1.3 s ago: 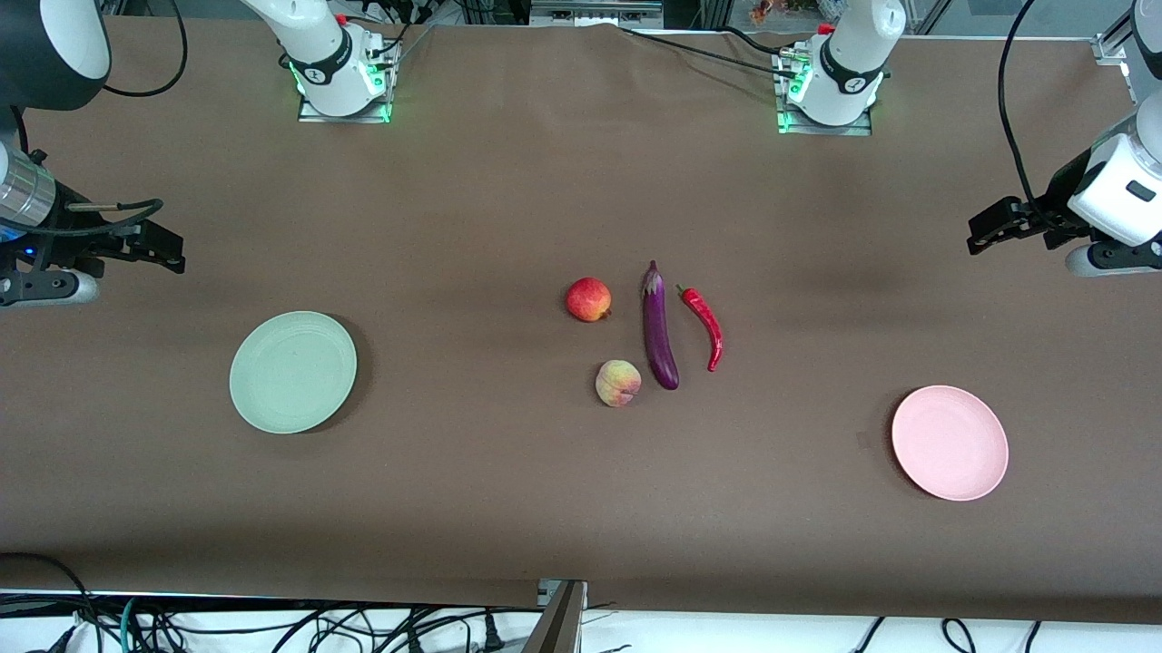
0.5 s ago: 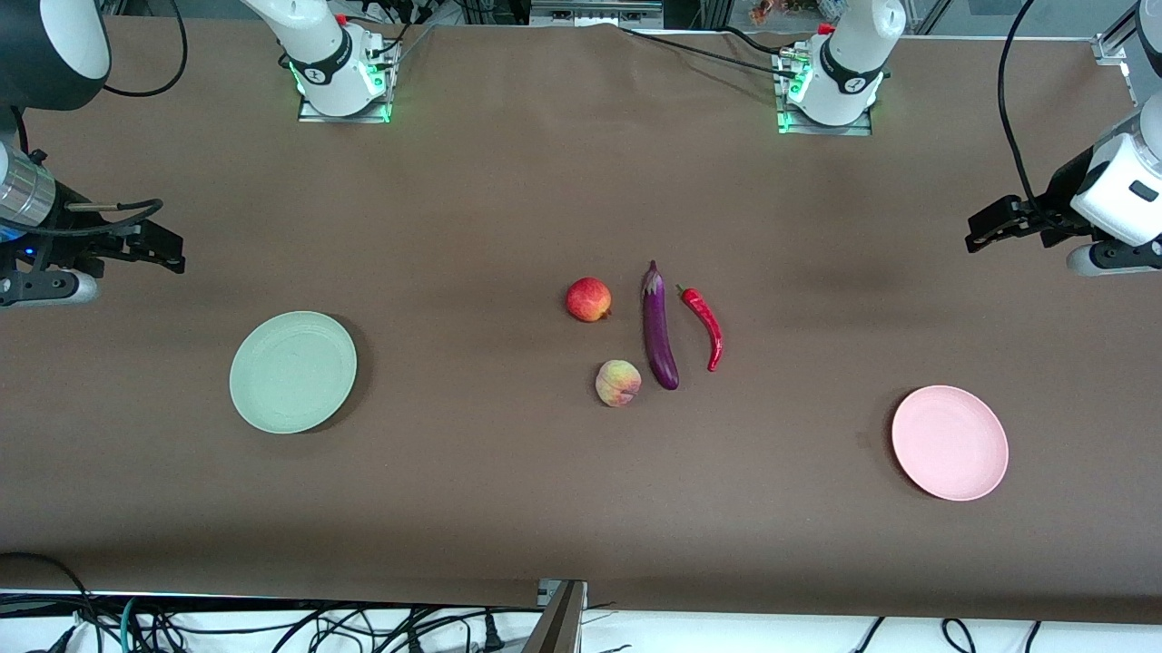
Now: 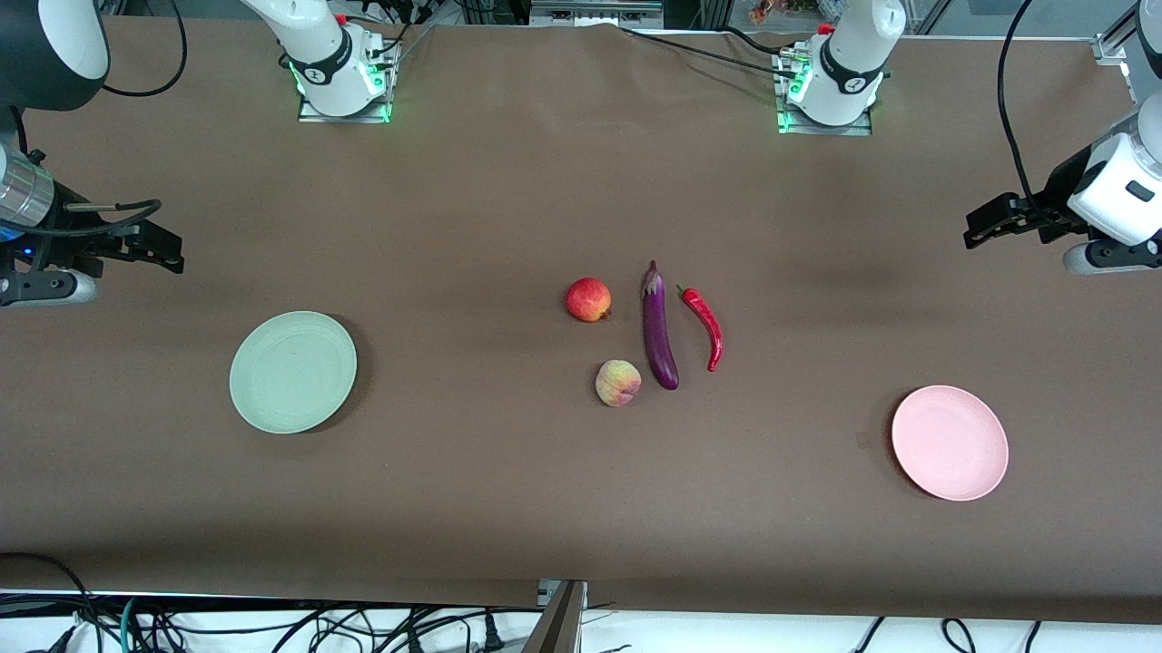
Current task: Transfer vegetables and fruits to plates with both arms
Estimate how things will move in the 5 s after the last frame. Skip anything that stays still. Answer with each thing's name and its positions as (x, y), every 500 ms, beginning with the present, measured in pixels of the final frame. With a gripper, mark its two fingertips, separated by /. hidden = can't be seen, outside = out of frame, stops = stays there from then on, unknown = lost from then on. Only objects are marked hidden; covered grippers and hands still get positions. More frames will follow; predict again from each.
red chili pepper: (704, 326) (704, 326) (704, 326) (704, 326) (704, 326) (704, 326) (704, 326) (705, 327) (717, 335) (847, 370) (937, 399)
robot's left gripper: (968, 242)/(1037, 236) (961, 238)/(1026, 233) (934, 243)/(996, 239) (831, 262)/(888, 262) (685, 303)/(736, 302) (678, 304)/(725, 300) (694, 335)/(732, 323) (707, 331)/(715, 329) (722, 338)/(729, 336) (847, 379)/(854, 377) (948, 405)/(956, 407)
robot's right gripper: (106, 272)/(179, 268) (105, 272)/(178, 269) (105, 274)/(179, 271) (112, 277)/(185, 272) (142, 290)/(212, 284) (158, 296)/(227, 289) (230, 319)/(295, 315) (352, 334)/(409, 338) (478, 324)/(530, 330) (543, 309)/(591, 315) (555, 305)/(603, 310)

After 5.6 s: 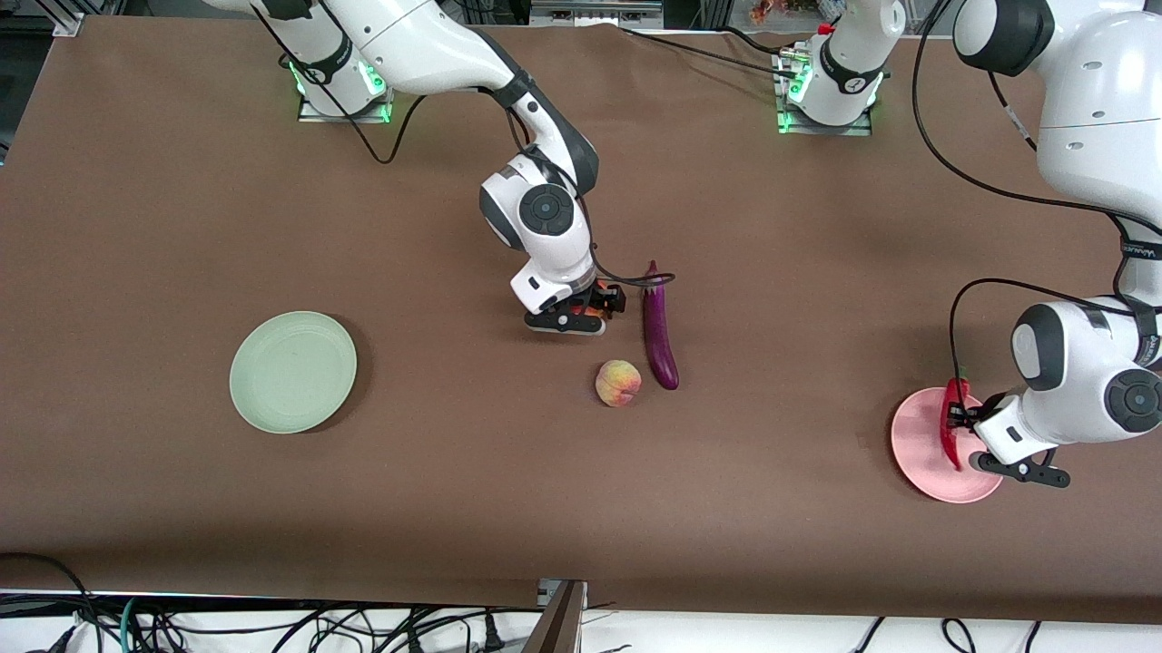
red pomegranate: (588, 299) (588, 299) (588, 299) (588, 299) (494, 325) (393, 352) (293, 380) hidden hidden hidden (258, 388)
purple eggplant: (657, 328) (657, 328) (657, 328) (657, 328) (657, 328) (657, 328) (657, 328) (696, 338) (740, 348) (800, 362) (927, 403)
robot's left gripper: (952, 422)/(972, 427) (948, 430)/(1002, 441) (938, 409)/(991, 412) (815, 345)/(866, 342) (757, 316)/(809, 312) (674, 319)/(720, 312) (636, 317)/(680, 314) (642, 319)/(666, 317) (688, 341)/(707, 338) (781, 345)/(801, 343) (909, 389)/(928, 385)
robot's right gripper: (562, 311)/(608, 315) (567, 311)/(612, 314) (571, 313)/(612, 316) (567, 318)/(608, 320) (541, 335)/(583, 337) (397, 364)/(444, 358) (269, 388)/(315, 376) (247, 396)/(290, 383) (250, 401)/(298, 387) (340, 394)/(393, 385) (485, 372)/(537, 371)

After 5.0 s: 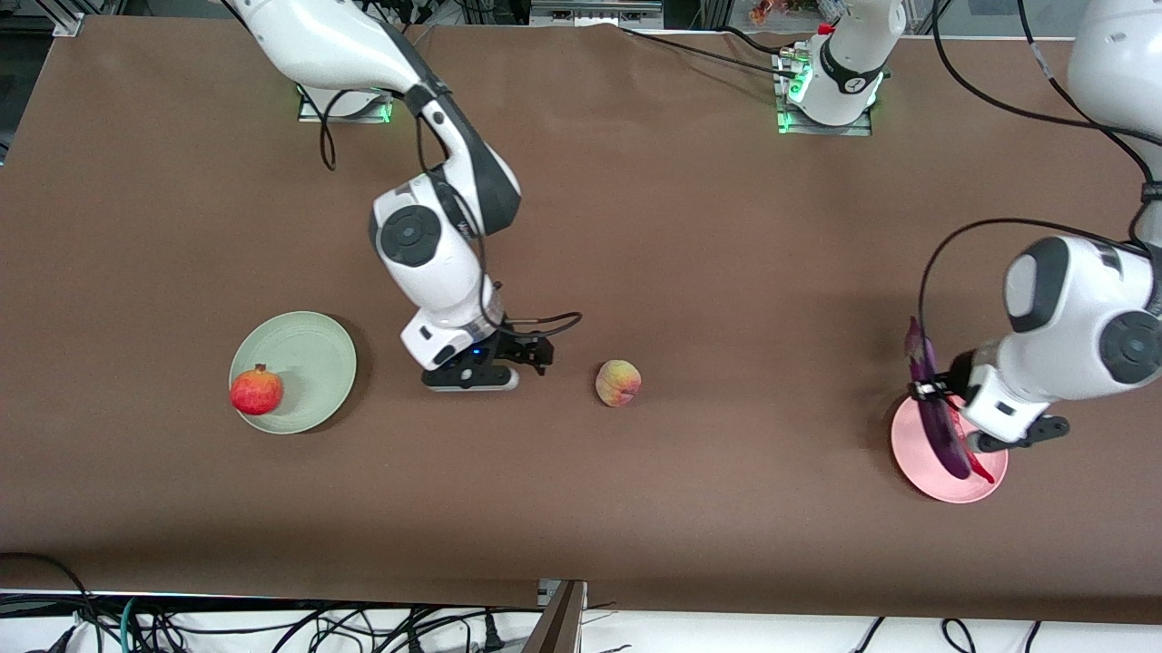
purple eggplant: (933, 404) (938, 418) (923, 426) stops
yellow-pink peach: (617, 383) (617, 383) (617, 383) (617, 383) (618, 383) (621, 383) (623, 383) (623, 383) hidden (421, 386) (369, 384)
robot's left gripper: (913, 391)/(931, 386) (921, 410)/(937, 405) (918, 424)/(960, 411) (951, 386)/(1001, 372) (1020, 305)/(1090, 300) (1004, 295)/(1076, 290) (995, 245)/(1068, 245) stops
robot's right gripper: (489, 372)/(540, 372) (548, 377)/(597, 374) (584, 378)/(633, 373) (588, 388)/(637, 383) (590, 397)/(639, 391) (598, 395)/(646, 387) (601, 390)/(648, 382) (605, 391)/(646, 384) (562, 401)/(606, 399) (438, 395)/(484, 386) (335, 386)/(380, 374)

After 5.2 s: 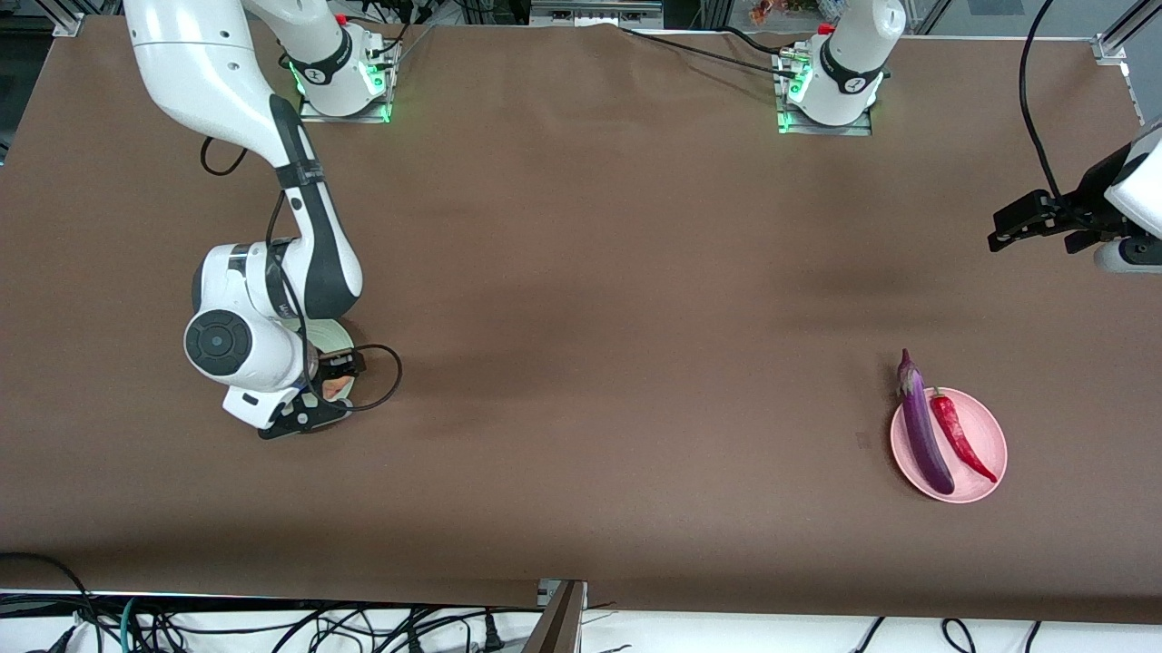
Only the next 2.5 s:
yellow-pink peach: (332, 383) (314, 375) (309, 369) stops
robot's right gripper: (307, 385)/(351, 373) (286, 386)/(328, 373) (275, 391)/(326, 374) (236, 368)/(293, 349) (177, 317)/(243, 304) (133, 262)/(203, 248)

